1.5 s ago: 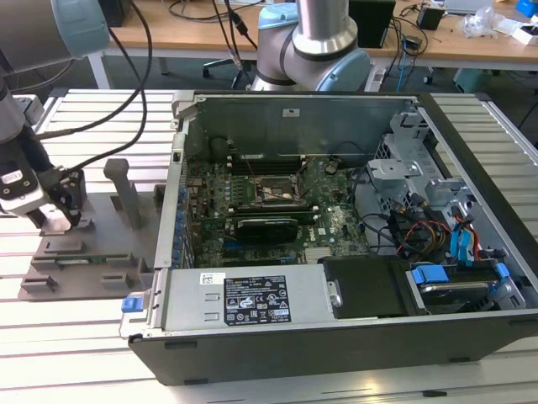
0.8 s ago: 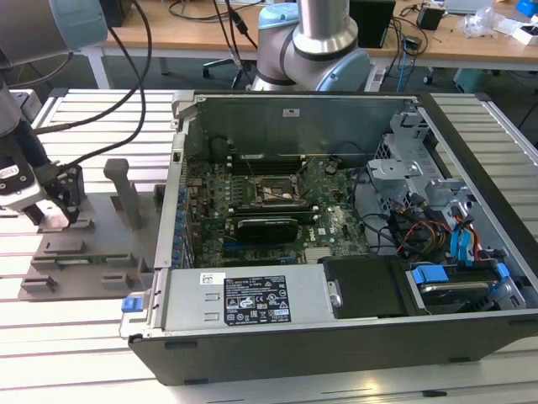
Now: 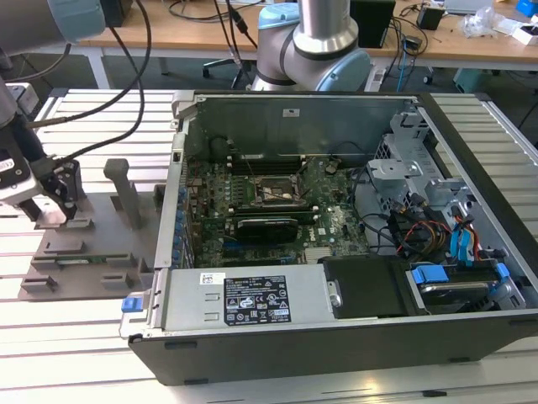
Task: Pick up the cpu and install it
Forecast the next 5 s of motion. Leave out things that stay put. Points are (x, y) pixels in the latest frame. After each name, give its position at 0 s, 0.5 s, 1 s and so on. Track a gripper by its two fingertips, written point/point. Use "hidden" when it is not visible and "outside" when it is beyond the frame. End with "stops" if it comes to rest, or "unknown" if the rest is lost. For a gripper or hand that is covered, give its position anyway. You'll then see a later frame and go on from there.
silver square CPU: (50, 216) (48, 213) (46, 210) (44, 207) (41, 204) (39, 200) (35, 196) (31, 191) (21, 176) (9, 158) (4, 151)
gripper: (74, 217)/(44, 219) (73, 215)/(42, 217) (71, 213)/(41, 215) (70, 210)/(39, 212) (66, 204)/(35, 206) (64, 200)/(32, 202) (61, 196)/(28, 198) (58, 191)/(25, 193) (55, 186)/(21, 188) (38, 159)/(1, 161) (34, 153)/outside

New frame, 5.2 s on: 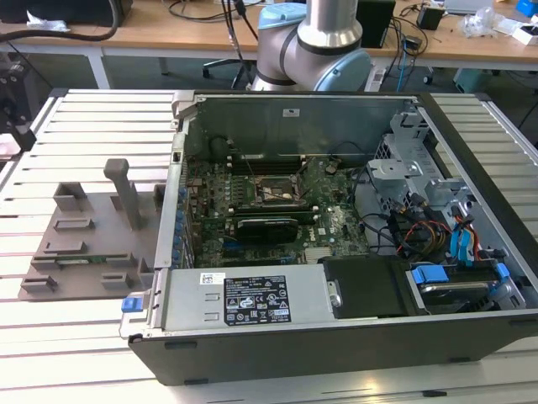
silver square CPU: (3, 148) (2, 143) (1, 137) (1, 132) (3, 127) (16, 126) (38, 126) (59, 126) (75, 126) (93, 125) (111, 125)
gripper: (32, 151)/outside (29, 145)/outside (21, 133)/outside (22, 133)/outside (31, 133)/outside (48, 132)/(9, 134) (69, 132)/(30, 134) (86, 132)/(47, 134) (102, 132)/(63, 134) (119, 131)/(80, 133) (135, 131)/(97, 133)

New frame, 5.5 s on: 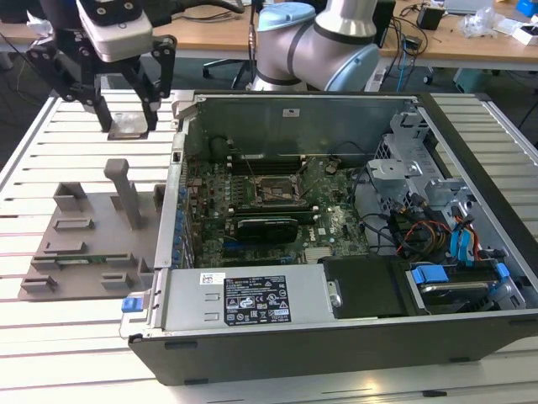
silver square CPU: (129, 125) (143, 125) (156, 125) (170, 125) (187, 125) (203, 124) (220, 124) (235, 124) (244, 126) (251, 128) (256, 132)
gripper: (153, 131)/(115, 133) (167, 131)/(130, 132) (180, 130)/(143, 132) (196, 130)/(159, 132) (208, 130)/(172, 131) (225, 129)/(189, 131) (238, 129)/(202, 130) (254, 128)/(218, 130) (265, 129)/(230, 130) (269, 133)/(235, 134) (273, 136)/(240, 137)

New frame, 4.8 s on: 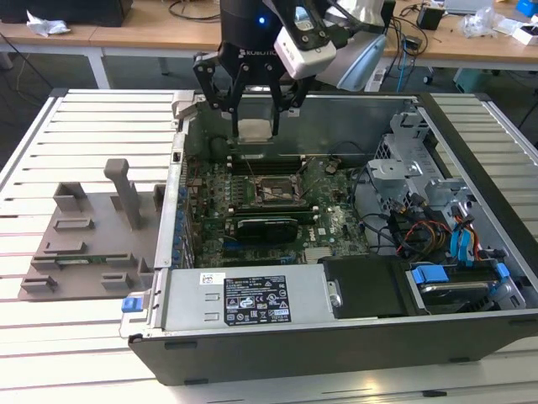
silver square CPU: (255, 131) (258, 133) (262, 135) (266, 138) (269, 141) (272, 145) (277, 149) (281, 152) stops
gripper: (271, 135)/(239, 136) (275, 137)/(243, 138) (278, 139)/(247, 140) (281, 141)/(251, 142) (283, 144)/(254, 145) (286, 148)/(258, 148) (289, 151)/(262, 152) (294, 154)/(267, 155) stops

